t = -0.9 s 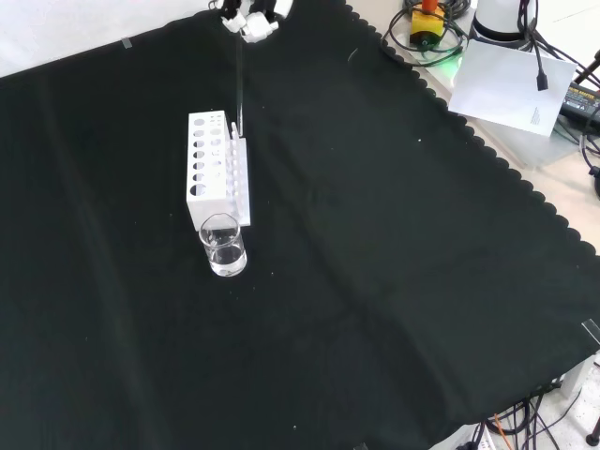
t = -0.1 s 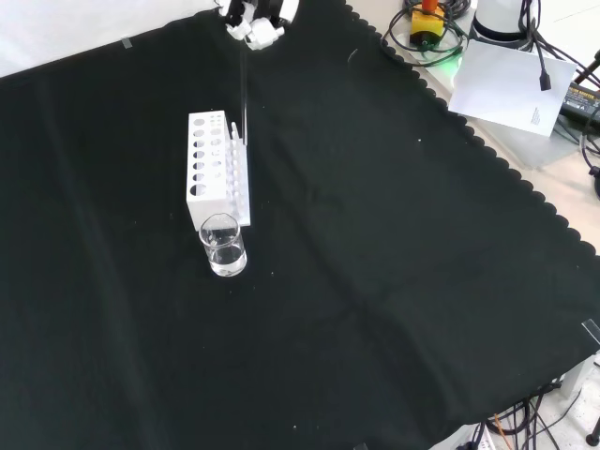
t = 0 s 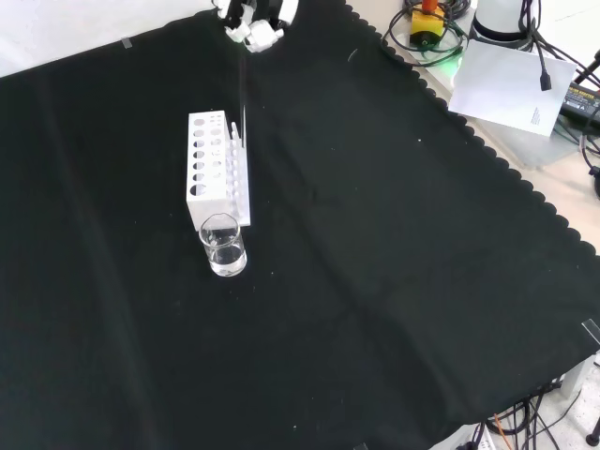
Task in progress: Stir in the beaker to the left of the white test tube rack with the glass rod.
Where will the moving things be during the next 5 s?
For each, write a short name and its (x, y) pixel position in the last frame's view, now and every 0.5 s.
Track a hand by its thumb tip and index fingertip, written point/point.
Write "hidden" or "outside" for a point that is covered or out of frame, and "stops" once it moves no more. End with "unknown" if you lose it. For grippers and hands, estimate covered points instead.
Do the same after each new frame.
glass stirring rod: (243, 78) (240, 97) (232, 121) (224, 143) (212, 155) (204, 174) (200, 192) stops
five-fingered robot hand: (250, 42)/(238, 35) (248, 65)/(235, 58) (239, 90)/(226, 84) (230, 112)/(217, 108) (217, 124)/(203, 122) (207, 144)/(193, 143) (203, 165)/(190, 164) (204, 171)/(191, 170) (206, 164)/(193, 163) (204, 169)/(190, 168) (205, 171)/(191, 169)

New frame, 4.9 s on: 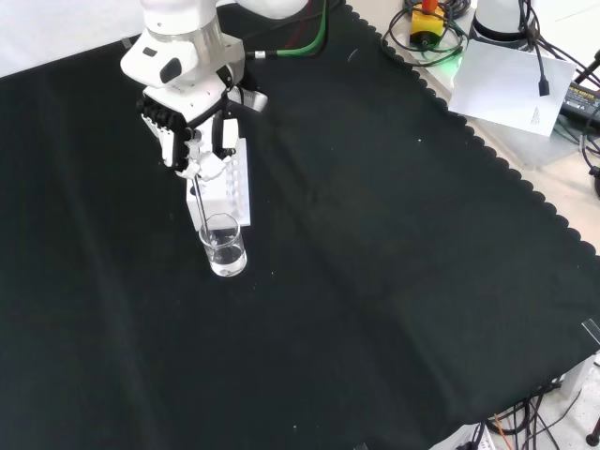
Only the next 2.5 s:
glass stirring rod: (199, 198) (209, 187) (211, 192) (204, 198) (211, 196) (224, 195)
five-fingered robot hand: (202, 173)/(188, 172) (213, 159)/(199, 157) (215, 166)/(201, 164) (208, 173)/(194, 171) (215, 172)/(201, 170) (229, 171)/(215, 169)

